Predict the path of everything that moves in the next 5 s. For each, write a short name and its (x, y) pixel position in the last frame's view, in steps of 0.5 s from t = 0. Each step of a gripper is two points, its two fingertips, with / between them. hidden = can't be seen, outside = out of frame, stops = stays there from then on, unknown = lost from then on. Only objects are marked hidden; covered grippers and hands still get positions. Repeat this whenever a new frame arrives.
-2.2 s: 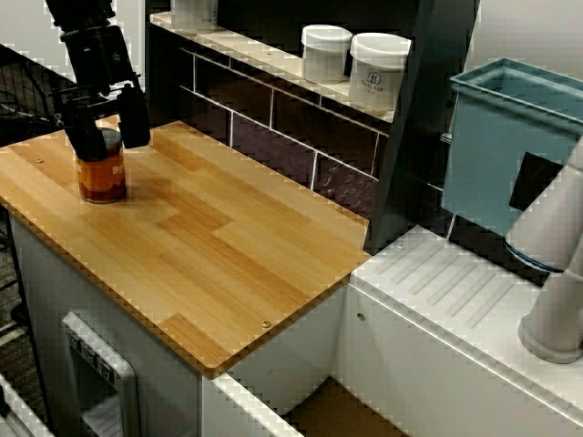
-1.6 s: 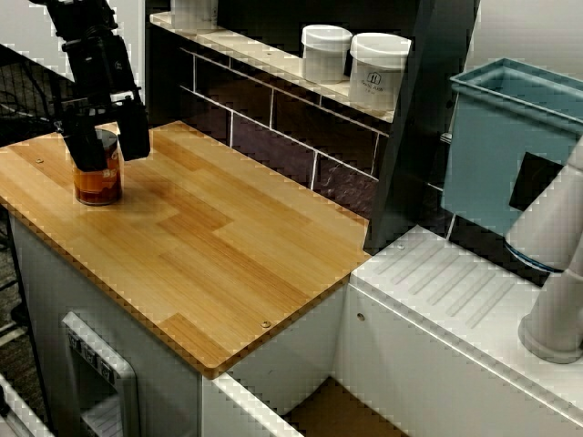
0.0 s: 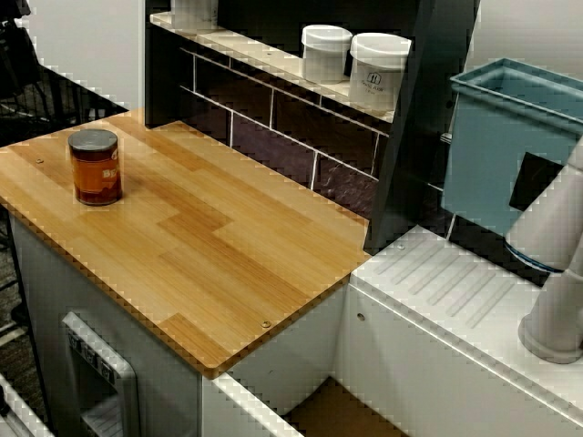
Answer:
orange can of beans: (96, 168) (96, 168) (96, 168) (96, 168) (96, 168) (115, 178) (148, 196) (174, 213) stops
black robot gripper: (7, 95)/(30, 80) (11, 92)/(17, 78) (17, 93)/(11, 81) (33, 114)/(18, 102) (55, 143)/(36, 128) (88, 161)/(65, 145) (125, 171)/(97, 156) (150, 183)/(125, 163) (137, 145)/(132, 120) (133, 122)/(146, 92) (164, 156)/(188, 126)

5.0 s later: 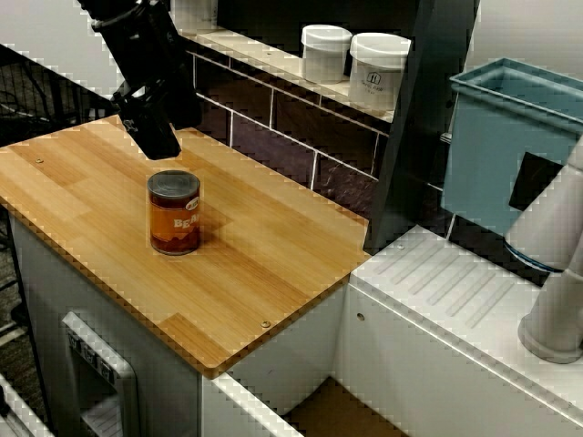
orange can of beans: (174, 213) (174, 213) (174, 213) (169, 213) (159, 207) (145, 179) (112, 159) (110, 159) stops
black robot gripper: (164, 156)/(188, 126) (176, 180)/(201, 147) (188, 205)/(215, 168) (182, 226)/(210, 191) (166, 232)/(200, 203) (140, 177)/(183, 161) (97, 144)/(145, 132) (91, 120)/(131, 107) (84, 95)/(118, 83) (57, 84)/(80, 71) (38, 96)/(49, 81)

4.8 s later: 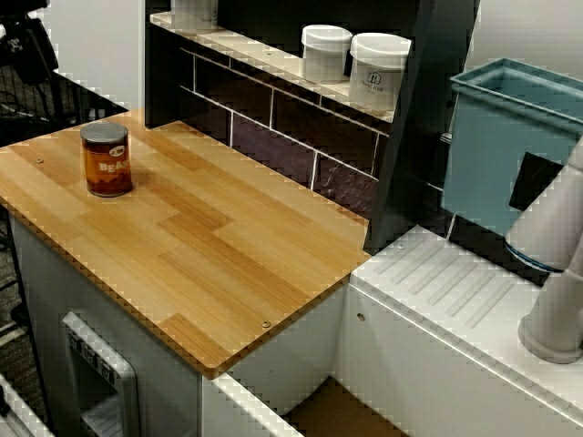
orange can of beans: (107, 159) (107, 159) (107, 159) (115, 163) (145, 175) (165, 181) (169, 182) (169, 182) (173, 187) (182, 198) (191, 209)
black robot gripper: (33, 82)/(48, 69) (50, 115)/(54, 99) (81, 145)/(80, 126) (86, 158)/(87, 138) (109, 159)/(108, 138) (125, 174)/(123, 152) (123, 171)/(121, 149) (115, 155)/(112, 135) (134, 150)/(128, 131) (156, 167)/(148, 147) (179, 184)/(167, 163)

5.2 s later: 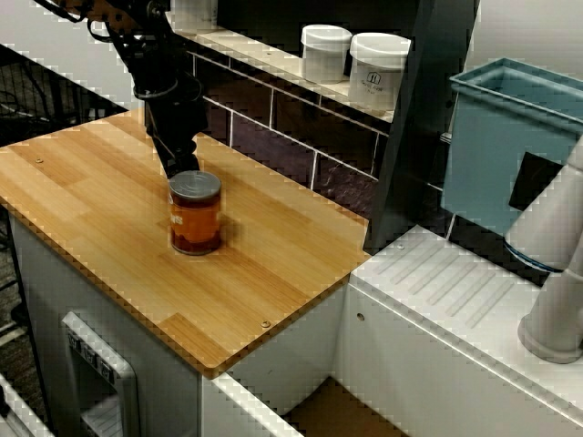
orange can of beans: (195, 213) (200, 224) (207, 233) (217, 239) (227, 246) (230, 247) (247, 252) (266, 257) (273, 259) (285, 260) (292, 260)
black robot gripper: (188, 190)/(175, 169) (184, 208)/(175, 184) (182, 220)/(174, 195) (187, 230)/(179, 203) (191, 240)/(185, 212) (190, 241)/(184, 213) (205, 252)/(200, 223) (222, 263)/(221, 231) (229, 268)/(232, 231) (241, 275)/(258, 238) (251, 275)/(276, 239)

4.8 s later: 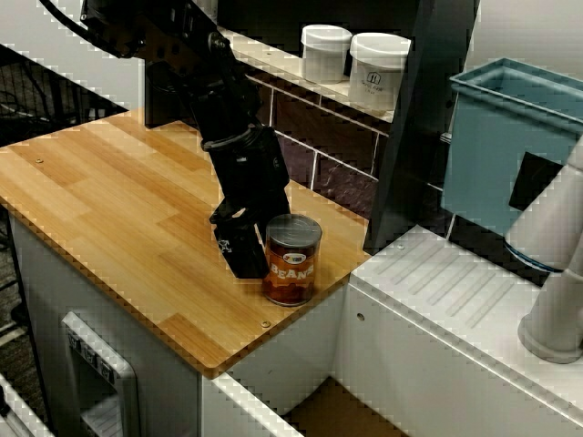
orange can of beans: (291, 260) (292, 260) (292, 260) (292, 260) (292, 260) (292, 260) (292, 260) (292, 260) (292, 260) (272, 254) (252, 248)
black robot gripper: (251, 275)/(276, 239) (250, 275)/(276, 239) (239, 261)/(267, 229) (225, 228)/(257, 205) (231, 209)/(266, 186) (262, 214)/(297, 187) (296, 226)/(331, 194) (317, 252)/(351, 217) (315, 303)/(350, 263) (290, 292)/(326, 255) (264, 281)/(302, 246)

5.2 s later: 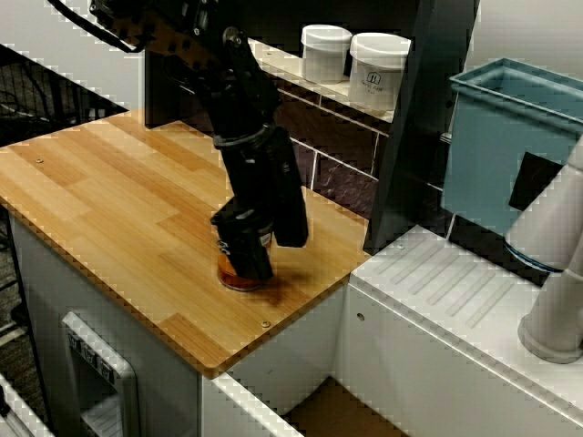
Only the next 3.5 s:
orange can of beans: (244, 246) (217, 228) (191, 211) (164, 193) (159, 189) stops
black robot gripper: (254, 277)/(292, 243) (214, 237)/(251, 207) (174, 197)/(210, 171) (134, 156)/(169, 135) (121, 131)/(155, 114) (116, 115)/(150, 102) (134, 133)/(170, 117) (167, 161)/(204, 137)

